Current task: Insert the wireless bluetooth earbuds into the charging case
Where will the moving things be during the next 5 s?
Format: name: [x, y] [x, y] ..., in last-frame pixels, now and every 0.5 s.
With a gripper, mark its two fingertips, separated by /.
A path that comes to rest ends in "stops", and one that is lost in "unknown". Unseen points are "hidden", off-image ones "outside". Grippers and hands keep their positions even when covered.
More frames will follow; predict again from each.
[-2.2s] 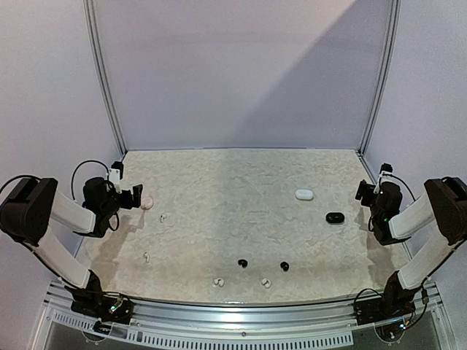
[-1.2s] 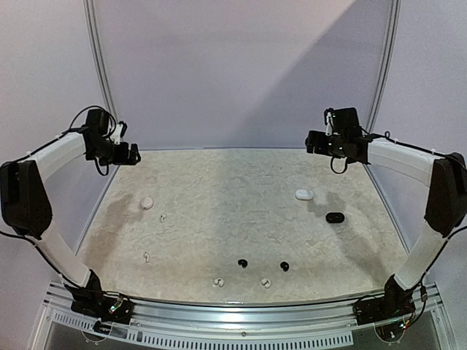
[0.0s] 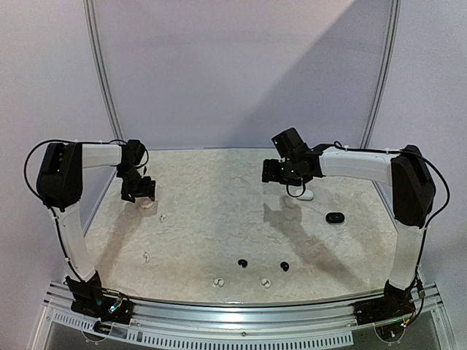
pink round charging case: [147, 203] [145, 203] [144, 203] hidden [182, 153] [183, 152] [184, 151] [209, 155] [236, 160] [252, 167] [261, 169]
robot's left gripper: [134, 201]/[153, 199] [136, 204]/[153, 202] [139, 204]/[151, 202] [155, 142]/[165, 149] [183, 144]/[191, 160] [184, 138]/[192, 154] [185, 140]/[193, 155] [167, 164]/[180, 178] [151, 209]/[165, 211] [155, 217]/[162, 217] [160, 219]/[163, 220]
robot's right gripper: [263, 175]/[285, 178] [263, 177]/[285, 180] [264, 177]/[286, 180] [242, 147]/[258, 151] [195, 129]/[207, 129] [184, 144]/[195, 144] [187, 150]/[189, 150] [231, 163]/[235, 164] [244, 158]/[248, 159] [248, 169]/[252, 170] [250, 168]/[254, 169]

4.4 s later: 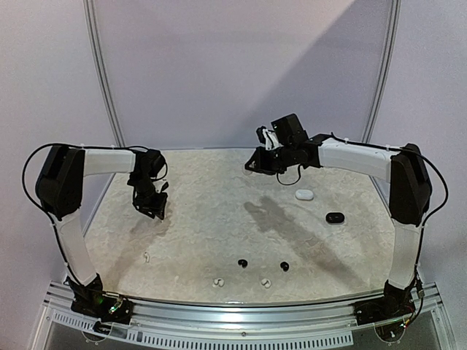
pink round charging case: [250, 167] [259, 168] [268, 170] [276, 172] [276, 167] [254, 149] [199, 159] [194, 164] [192, 169] [193, 163] [190, 145]
white stemmed earbud A: [163, 218] hidden hidden hidden [230, 236] stops
robot's left gripper: [154, 217]/[162, 218] [159, 219]/[163, 220] [167, 220]/[168, 220] [218, 233]/[219, 234] [224, 234]/[234, 240] [186, 167]/[193, 181] [191, 164]/[187, 182] [192, 167]/[187, 180] [190, 173]/[189, 178] [191, 169]/[190, 173] [190, 149]/[189, 154]
robot's right gripper: [247, 167]/[251, 168] [250, 168]/[254, 169] [256, 169]/[260, 170] [273, 172]/[278, 173] [277, 172]/[282, 172] [254, 147]/[257, 146] [200, 161]/[202, 156] [196, 167]/[198, 162] [194, 173]/[196, 168] [198, 180]/[206, 165] [197, 147]/[200, 141]

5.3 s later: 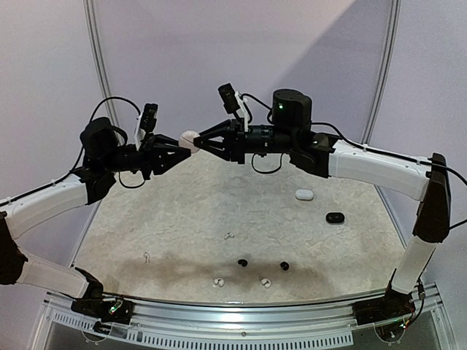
pink round charging case: [190, 141] [192, 150] [198, 164] [198, 164] [197, 163] [197, 163] [197, 165] [198, 170] [194, 172] [189, 173] [183, 174]
robot's left gripper: [190, 148]/[189, 152] [192, 148]/[190, 167] [190, 162]/[188, 178] [195, 169]/[194, 179] [199, 168]/[198, 173] [199, 167]/[198, 173] [199, 172]/[198, 177] [199, 176]/[199, 182] [198, 178]/[199, 182] [189, 179]/[191, 183] [182, 181]/[185, 184]
robot's right gripper: [195, 143]/[197, 139] [197, 150]/[199, 146] [202, 163]/[204, 158] [202, 163]/[203, 159] [201, 162]/[202, 157] [200, 162]/[204, 154] [200, 159]/[206, 151] [199, 160]/[206, 152] [209, 136]/[220, 133] [232, 170]/[247, 170] [215, 222]/[225, 219]

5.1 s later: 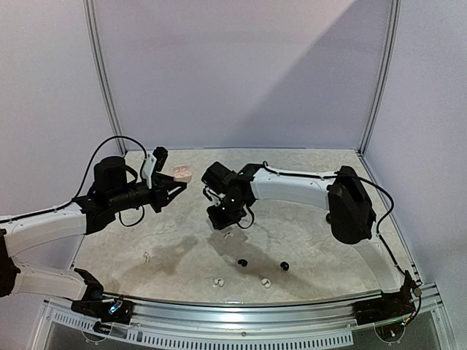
pink round charging case: [182, 174] [182, 174] [182, 174] [182, 174] [182, 174] [182, 174] [182, 174] [182, 174] [182, 172] [181, 166] [181, 150]
white stemmed earbud A: [229, 236] hidden hidden [230, 236] [230, 236] [230, 236] [230, 236] [229, 236] [228, 231] [227, 215] [209, 105]
robot's left gripper: [182, 182]/[185, 185] [182, 181]/[185, 184] [182, 181]/[185, 184] [182, 181]/[185, 184] [182, 181]/[185, 185] [182, 182]/[186, 185] [182, 182]/[186, 185] [182, 182]/[186, 185] [182, 182]/[186, 185] [182, 178]/[185, 181] [183, 156]/[186, 161]
robot's right gripper: [215, 227]/[222, 224] [222, 238]/[223, 237] [229, 242]/[230, 241] [221, 218]/[230, 214] [229, 226]/[233, 225] [230, 232]/[233, 231] [226, 233]/[230, 231] [223, 234]/[229, 231] [223, 237]/[226, 236] [224, 228]/[227, 227] [205, 99]/[208, 98]

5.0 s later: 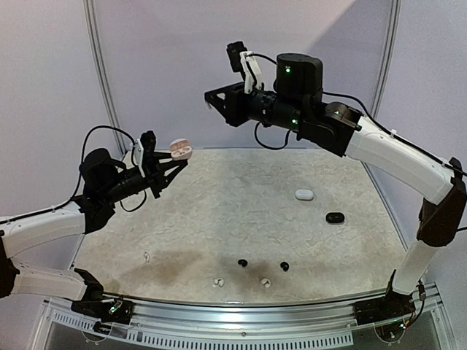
pink round charging case: [181, 150] [182, 150] [182, 151] [183, 151] [183, 151] [184, 152] [183, 151] [166, 149] [138, 158] [120, 177] [110, 187]
white stemmed earbud A: [209, 104] [175, 145] [178, 145] [181, 143] [182, 149] [185, 151] [185, 151] [168, 150] [140, 158] [122, 177] [112, 187]
robot's left gripper: [183, 156]/[186, 161] [185, 154]/[187, 159] [187, 156]/[189, 161] [187, 155]/[189, 161] [187, 156]/[189, 161] [188, 158]/[189, 163] [188, 158]/[189, 163] [177, 158]/[180, 161] [121, 164]/[126, 165] [106, 190]/[112, 190] [112, 195]/[117, 196]
robot's right gripper: [205, 99]/[208, 98] [174, 137]/[176, 134] [178, 141]/[180, 138] [181, 134]/[183, 131] [184, 142]/[186, 140] [186, 145]/[189, 142] [187, 148]/[192, 143] [196, 124]/[209, 118] [173, 157]/[192, 153] [141, 239]/[157, 231] [142, 250]/[156, 242]

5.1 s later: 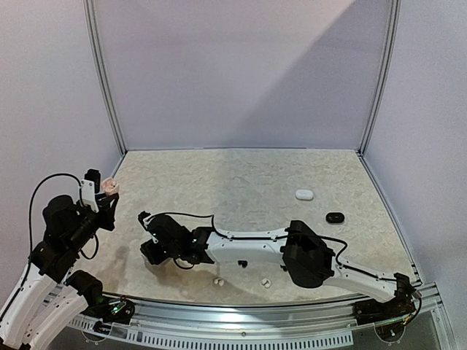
pink round charging case: [110, 187] [110, 187] [111, 187] [111, 187] [112, 187] [114, 188] [116, 188] [118, 190] [119, 190] [120, 190] [123, 191]
white stemmed earbud A: [112, 186] [112, 186] [114, 187] [114, 187] [115, 187] [117, 187] [118, 188] [120, 189] [121, 189] [123, 189] [125, 190]
robot's left gripper: [112, 195]/[117, 196] [112, 194]/[117, 195] [113, 195]/[118, 196] [113, 195]/[118, 196] [114, 195]/[119, 196] [115, 195]/[120, 196] [118, 196]/[123, 197] [120, 197]/[125, 198] [121, 197]/[126, 199] [121, 197]/[126, 199] [127, 196]/[131, 199]
robot's right gripper: [142, 252]/[155, 243] [143, 256]/[150, 251] [153, 254]/[156, 252] [196, 254]/[200, 252] [212, 253]/[221, 249] [205, 250]/[220, 241] [212, 234]/[218, 232] [211, 246]/[220, 243] [211, 252]/[219, 249] [210, 255]/[214, 253] [201, 220]/[205, 218]

